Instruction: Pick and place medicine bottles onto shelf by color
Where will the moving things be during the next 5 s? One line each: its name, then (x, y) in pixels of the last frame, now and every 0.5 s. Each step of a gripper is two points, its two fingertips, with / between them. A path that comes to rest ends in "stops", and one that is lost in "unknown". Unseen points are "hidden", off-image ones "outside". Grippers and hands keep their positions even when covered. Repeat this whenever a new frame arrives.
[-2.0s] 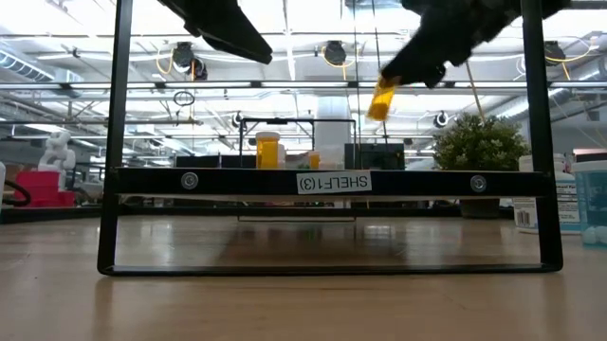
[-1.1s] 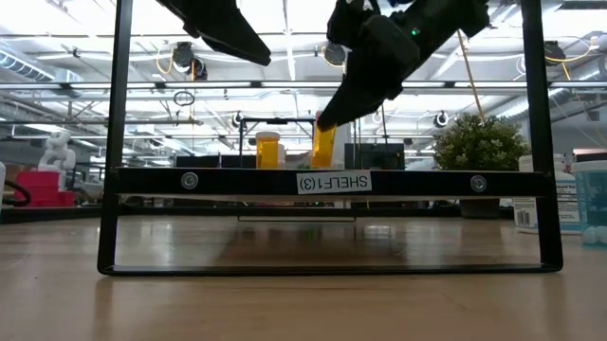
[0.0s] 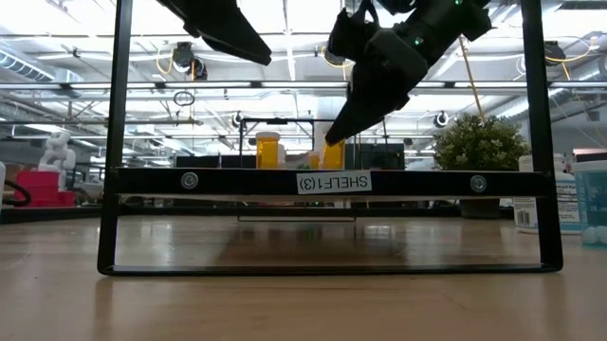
robot's left gripper: (270, 62)/(270, 56) (271, 60)/(271, 54) (272, 59)/(272, 52) (257, 39)/(252, 29) (182, 53)/(171, 40) (64, 62)/outside (23, 61)/outside (18, 143)/outside (31, 181)/outside (12, 182)/outside (58, 177)/outside
robot's right gripper: (334, 141)/(333, 143) (334, 148)/(334, 151) (330, 137)/(330, 142) (345, 73)/(341, 89) (389, 29)/(378, 52) (396, 15)/(382, 40) (391, 4)/(380, 35) outside/(379, 22) stops

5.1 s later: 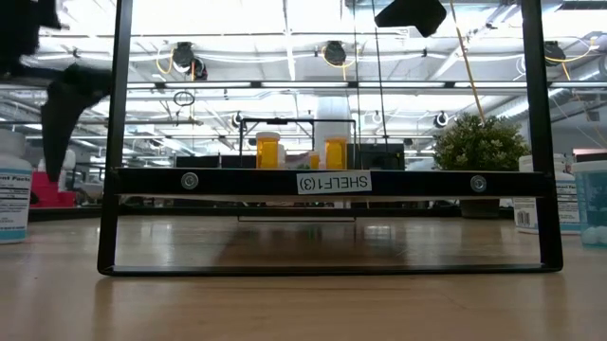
white medicine bottle: (6, 188) (5, 185) (23, 131) (115, 21) (183, 14) (219, 48) (237, 111) (251, 123) (255, 127) (260, 129) (265, 131)
robot's left gripper: (55, 184)/outside (34, 194)/outside (63, 143)/outside (150, 37)/(103, 10) (210, 20)/outside (238, 67)/(227, 44) (259, 126)/(251, 118) (266, 138)/(262, 133) (270, 142)/(267, 138) (277, 140)/(275, 134) (278, 106)/(281, 79)

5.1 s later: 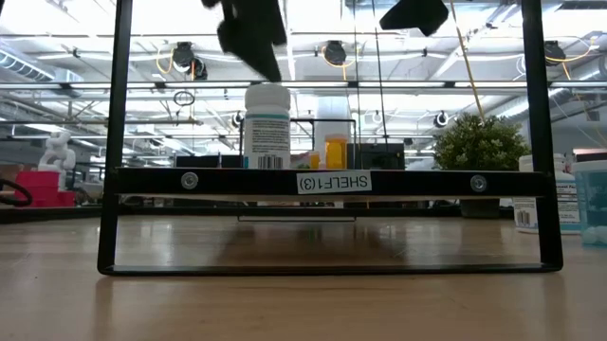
white medicine bottle: (539, 194) (539, 194) (539, 194) (539, 194) (539, 194) (540, 194) (532, 192) (498, 167) (447, 114) (396, 61) (378, 28)
robot's left gripper: (277, 83)/(281, 50) (241, 16)/outside (218, 47)/(221, 36) (209, 45)/(209, 33) stops
robot's right gripper: outside/(384, 26) (431, 62)/(426, 82) (457, 102)/(477, 114) (507, 132)/(540, 135) (520, 147)/(563, 144) (518, 186)/(563, 186) (528, 192)/(559, 190) (494, 170)/(509, 175) (427, 101)/(425, 118) (395, 52)/(383, 69) (385, 13)/(368, 30)

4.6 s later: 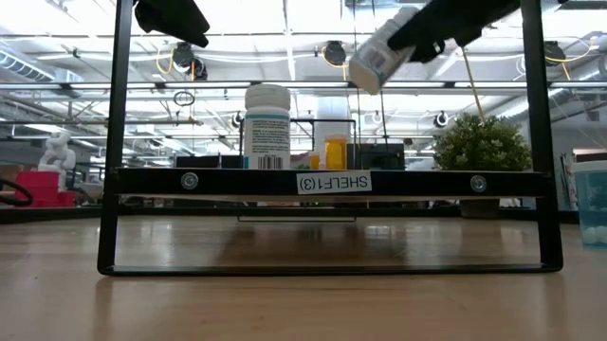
white medicine bottle: (386, 50) (376, 23) (352, 30) (329, 38) (348, 75) (354, 95) (359, 113) (359, 121) (359, 130) stops
robot's right gripper: (391, 43)/(379, 60) (387, 10)/(368, 27) (368, 2)/(351, 22) (343, 26)/(325, 48) (364, 73)/(339, 90) (375, 83)/(346, 96) (376, 111)/(347, 121) (378, 113)/(347, 123) (371, 111)/(342, 122) (363, 110)/(343, 125) (358, 109)/(346, 125)

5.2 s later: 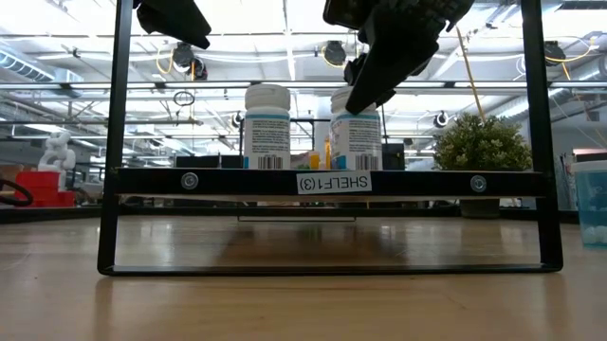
robot's left gripper: (210, 47)/(211, 34) (210, 47)/(211, 34) (210, 47)/(211, 34) (210, 47)/(211, 34) (201, 44)/(196, 29) (115, 64)/(82, 37) outside outside outside outside (48, 64)/outside
robot's right gripper: (355, 111)/(345, 126) (355, 110)/(346, 127) (354, 110)/(345, 129) (354, 60)/(343, 91) (397, 16)/(383, 46) outside/(405, 4) outside outside outside outside outside

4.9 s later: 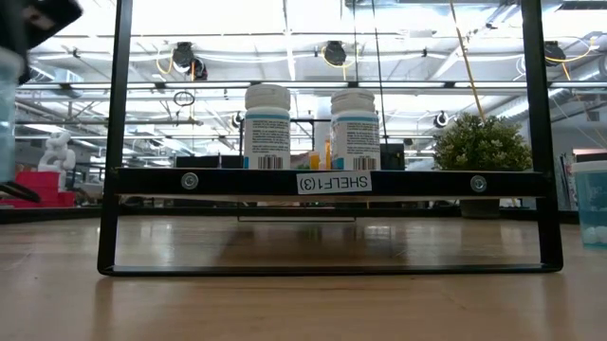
translucent teal pill bottle: (2, 116) (117, 87) (185, 75) (212, 64) (234, 46) (250, 35) (259, 57) (260, 84) (260, 100) (260, 113) (260, 121)
robot's left gripper: (18, 78)/outside (150, 64)/(123, 56) (202, 46)/(174, 39) (227, 32)/(198, 26) (246, 8)/(215, 5) (256, 2)/(224, 1) (261, 15)/(227, 13) (267, 45)/(233, 45) (261, 70)/(227, 71) (268, 62)/(233, 60) (285, 92)/(249, 90)

